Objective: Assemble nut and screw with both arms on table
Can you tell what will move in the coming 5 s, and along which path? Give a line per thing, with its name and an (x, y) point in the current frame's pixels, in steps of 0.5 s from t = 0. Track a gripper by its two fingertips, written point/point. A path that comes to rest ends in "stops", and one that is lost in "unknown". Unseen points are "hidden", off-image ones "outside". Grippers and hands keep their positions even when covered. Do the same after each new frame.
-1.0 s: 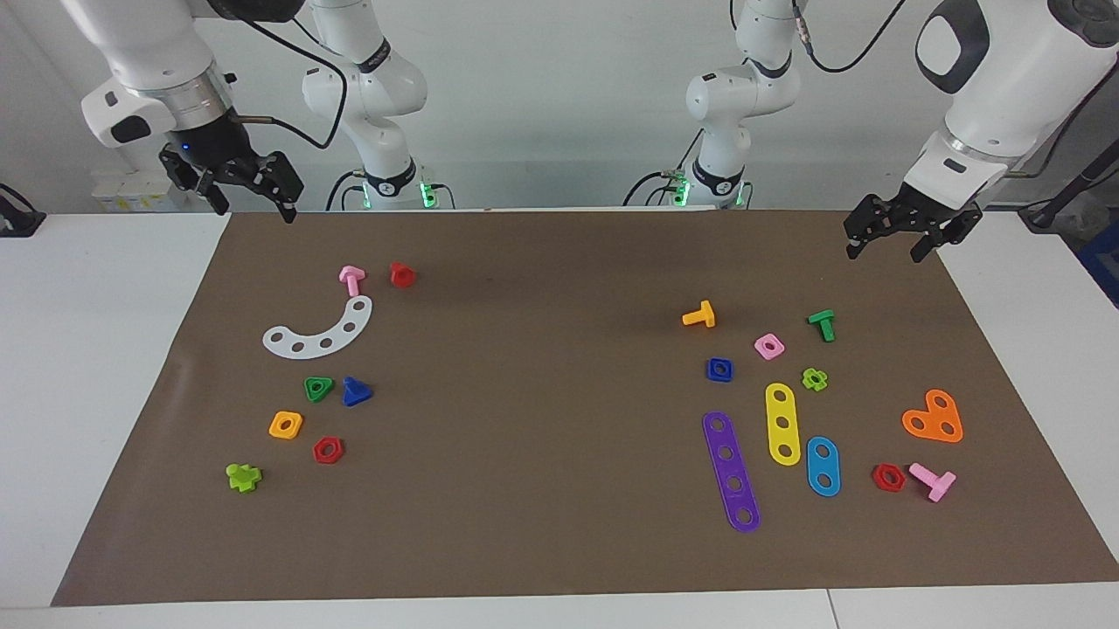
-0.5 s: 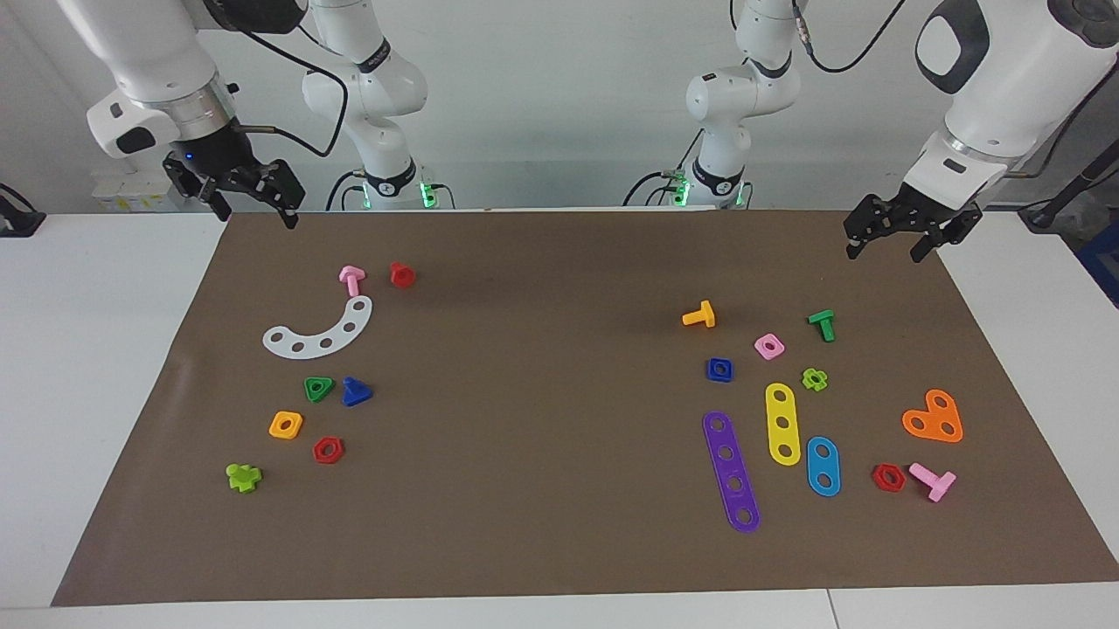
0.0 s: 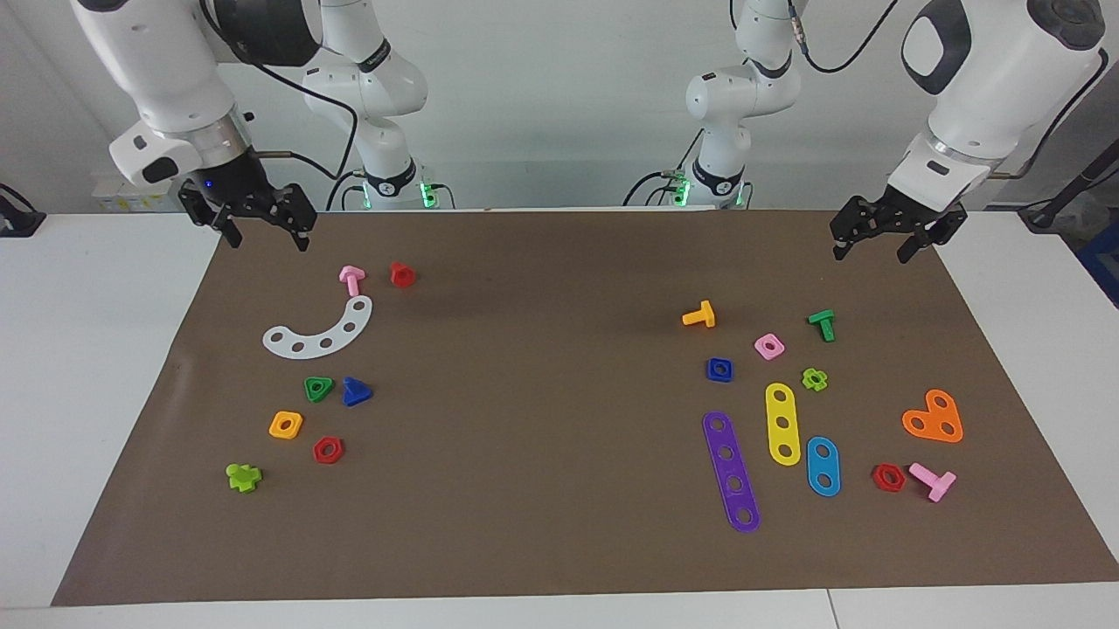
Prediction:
blue triangle-head screw: (357, 391) (357, 391) (357, 391) (357, 391) (357, 391) (357, 392) (377, 386) (463, 374) (549, 381) (558, 387) (558, 386)
blue square nut: (719, 369) (719, 369) (719, 369) (719, 369) (719, 369) (719, 369) (719, 369) (720, 370) (723, 373) (710, 380) (672, 393)
robot's left gripper: (843, 254)/(903, 255) (826, 253)/(886, 255) (828, 254)/(888, 255) (800, 292)/(855, 290) (744, 350)/(793, 347) (707, 368)/(752, 370) (705, 370)/(747, 374) (709, 370)/(738, 373) (713, 373)/(736, 376) (709, 383)/(732, 384) (654, 392)/(679, 391)
robot's right gripper: (239, 243)/(302, 246) (287, 329)/(345, 324) (320, 395)/(371, 384) (333, 394)/(359, 389) (336, 394)/(362, 388) (348, 392)/(358, 390) (369, 381)/(380, 379) (493, 371)/(504, 369) (553, 386)/(563, 386) (552, 388)/(562, 387) (541, 386)/(571, 385)

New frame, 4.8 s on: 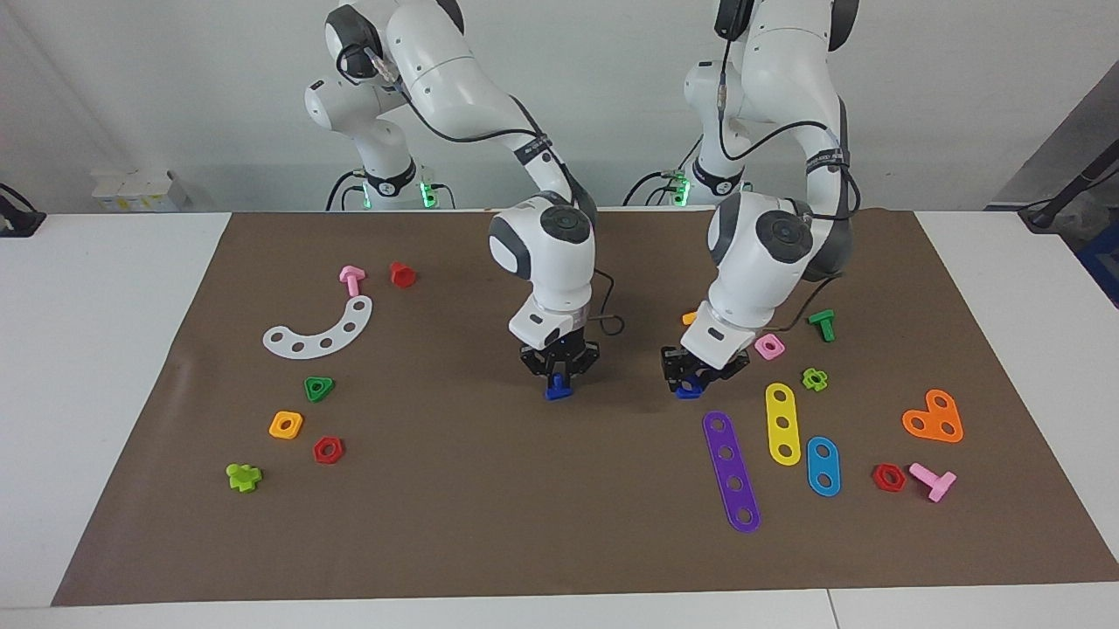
blue square nut: (689, 388) (639, 401) (578, 386) (572, 381) (564, 381) stops
robot's left gripper: (673, 388)/(697, 387) (622, 403)/(646, 401) (567, 384)/(591, 383) (554, 377)/(578, 376) (549, 377)/(572, 375) (547, 380)/(574, 378) (573, 396)/(620, 387) (738, 367)/(787, 358) (829, 321)/(879, 315) (849, 262)/(903, 259) (857, 245)/(914, 241)
robot's right gripper: (550, 387)/(566, 386) (465, 371)/(521, 373) (341, 333)/(402, 338) (245, 265)/(306, 272) (198, 222)/(263, 228) (204, 218)/(269, 225) (219, 213)/(282, 217) (227, 216)/(291, 220) stops

